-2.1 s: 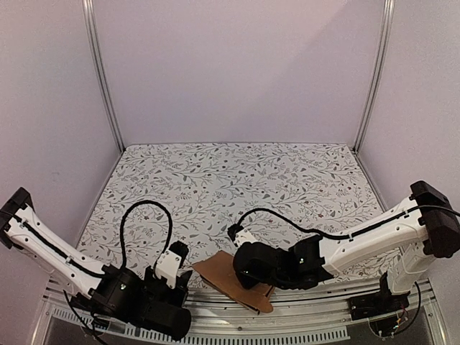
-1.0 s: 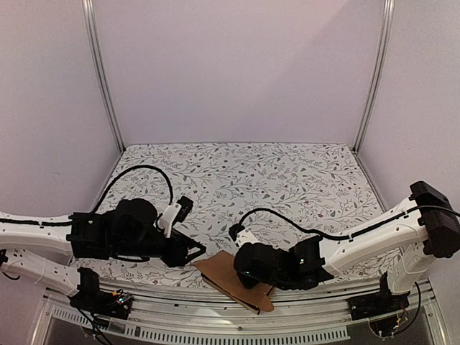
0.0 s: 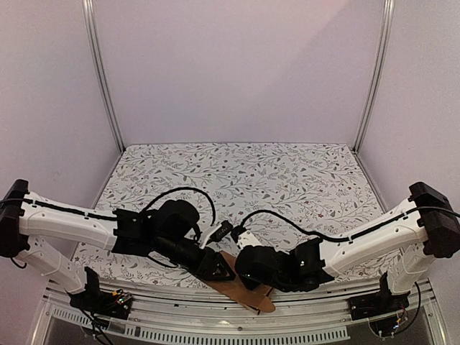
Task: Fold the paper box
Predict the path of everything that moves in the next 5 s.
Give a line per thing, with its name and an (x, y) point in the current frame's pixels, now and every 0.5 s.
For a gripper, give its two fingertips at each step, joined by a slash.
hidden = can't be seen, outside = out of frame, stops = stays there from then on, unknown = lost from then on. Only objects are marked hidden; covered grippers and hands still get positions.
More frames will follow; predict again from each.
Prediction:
brown cardboard box: (234, 281) (236, 284) (239, 285) (241, 286) (241, 287) (239, 286) (233, 284) (222, 283) (217, 279) stops
robot's left gripper: (226, 275)/(234, 278) (226, 279)/(234, 281) (230, 278)/(238, 280) (230, 278)/(238, 280) (230, 278)/(238, 280) (230, 278)/(238, 280) (229, 276)/(237, 278) (224, 278)/(232, 280) (221, 274)/(230, 276) (200, 239)/(215, 244) (176, 266)/(194, 266)
robot's right gripper: (243, 262)/(243, 262) (255, 258)/(255, 258) (277, 277)/(277, 277) (267, 294)/(267, 294) (277, 295)/(277, 295) (272, 306)/(272, 306) (264, 296)/(264, 296) (260, 274)/(260, 274) (258, 273)/(260, 272) (252, 270)/(261, 265) (241, 273)/(253, 269)

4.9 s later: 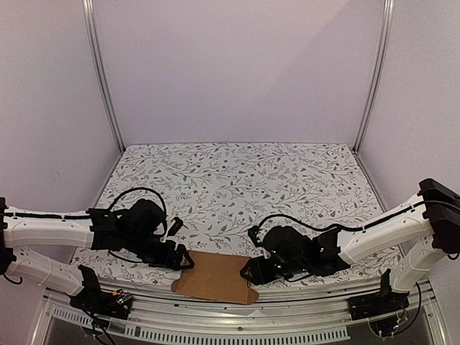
brown cardboard box: (215, 277) (219, 271) (229, 258) (231, 256) (229, 254) (229, 253) (229, 253) (229, 252) (229, 252) (225, 249) (216, 243)
robot's left gripper: (176, 265)/(193, 266) (186, 268)/(197, 267) (196, 258)/(205, 256) (194, 247)/(208, 242) (189, 257)/(203, 249) (194, 255)/(207, 245) (202, 256)/(211, 244) (206, 253)/(211, 243) (206, 253)/(210, 245) (204, 250)/(208, 242) (191, 240)/(193, 231)
robot's right gripper: (242, 273)/(254, 269) (244, 265)/(252, 265) (258, 247)/(258, 247) (259, 244)/(259, 244) (258, 242)/(258, 242) (257, 242)/(257, 242) (258, 242)/(258, 242) (259, 243)/(259, 243) (258, 244)/(265, 244) (259, 235)/(282, 222) (269, 232)/(286, 201)

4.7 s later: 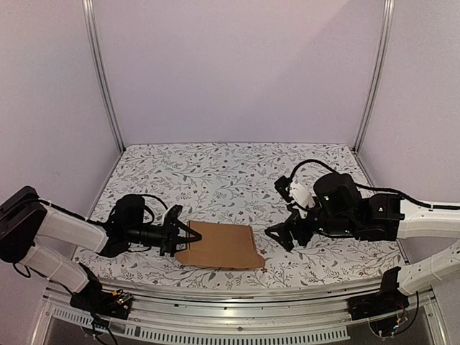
brown cardboard box: (220, 245) (211, 240) (204, 236) (201, 237) (200, 240) (201, 242) (202, 243) (214, 236) (231, 239) (232, 246) (227, 250)
robot's left gripper: (197, 246)/(201, 237) (187, 238)/(187, 230) (183, 232)/(178, 223) (178, 227)/(170, 221) (180, 231)/(173, 226) (181, 232)/(174, 227) (182, 233)/(176, 228) (181, 223)/(175, 215) (158, 204)/(165, 201) (165, 214)/(174, 214) (179, 232)/(191, 235)
robot's right gripper: (266, 232)/(287, 209) (270, 242)/(277, 204) (264, 258)/(257, 221) (253, 249)/(245, 219) (237, 244)/(224, 229) (239, 243)/(230, 233) (240, 245)/(235, 234) (249, 247)/(248, 232) (263, 258)/(265, 239) (260, 264)/(261, 247) (253, 268)/(253, 254)

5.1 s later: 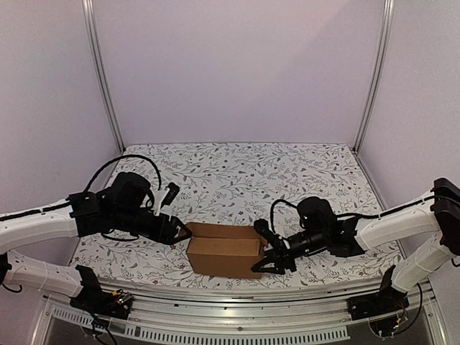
brown cardboard box: (226, 251) (228, 254) (227, 253) (227, 253) (228, 256) (233, 246) (232, 245) (229, 252) (229, 260) stops
robot's left gripper: (179, 232)/(191, 235) (185, 233)/(192, 235) (193, 237)/(193, 237) (194, 240)/(194, 240) (198, 242)/(198, 242) (194, 250)/(199, 252) (191, 225)/(204, 233) (186, 225)/(199, 236) (185, 235)/(191, 242) (190, 243)/(192, 245) (192, 243)/(192, 243)
robot's right gripper: (253, 268)/(252, 255) (255, 271)/(254, 259) (253, 269)/(253, 256) (251, 273)/(253, 259) (251, 276)/(255, 262) (251, 268)/(257, 255) (251, 268)/(257, 255) (252, 277)/(255, 262) (254, 283)/(256, 267) stops

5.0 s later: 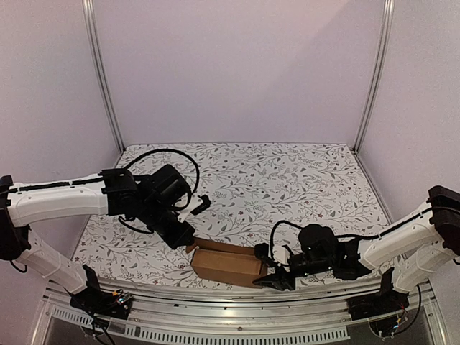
brown cardboard box: (229, 263) (228, 261) (227, 259) (227, 259) (228, 258) (229, 257) (229, 258) (229, 257) (229, 253) stops
robot's right gripper: (254, 281)/(256, 266) (252, 278)/(255, 263) (250, 277)/(254, 263) (250, 277)/(253, 262) (250, 276)/(254, 261) (252, 271)/(262, 252) (253, 271)/(267, 245) (267, 252)/(284, 228) (270, 246)/(281, 235) (263, 241)/(272, 234) (263, 237)/(264, 236)

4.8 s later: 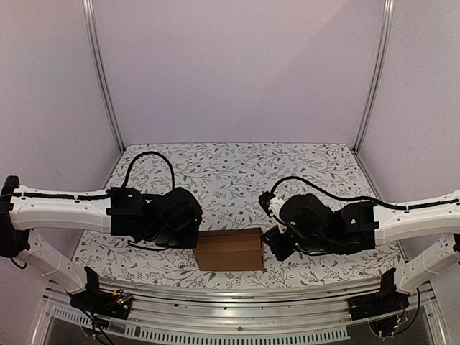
brown cardboard box: (229, 251) (230, 252) (231, 253) (232, 253) (233, 253) (235, 253) (238, 255) (239, 255) stops
robot's left gripper: (193, 240)/(193, 240) (195, 240)/(195, 240) (196, 242)/(196, 242) (196, 243)/(196, 243) (196, 243)/(196, 243) (198, 245)/(198, 245) (202, 246)/(202, 246) (207, 247)/(207, 247) (207, 249)/(207, 249) stops
robot's right gripper: (262, 238)/(266, 236) (262, 236)/(262, 236) (265, 241)/(267, 240) (265, 243)/(269, 241) (266, 241)/(266, 241) (268, 242)/(268, 242) (271, 244)/(271, 244) (274, 247)/(274, 247) stops

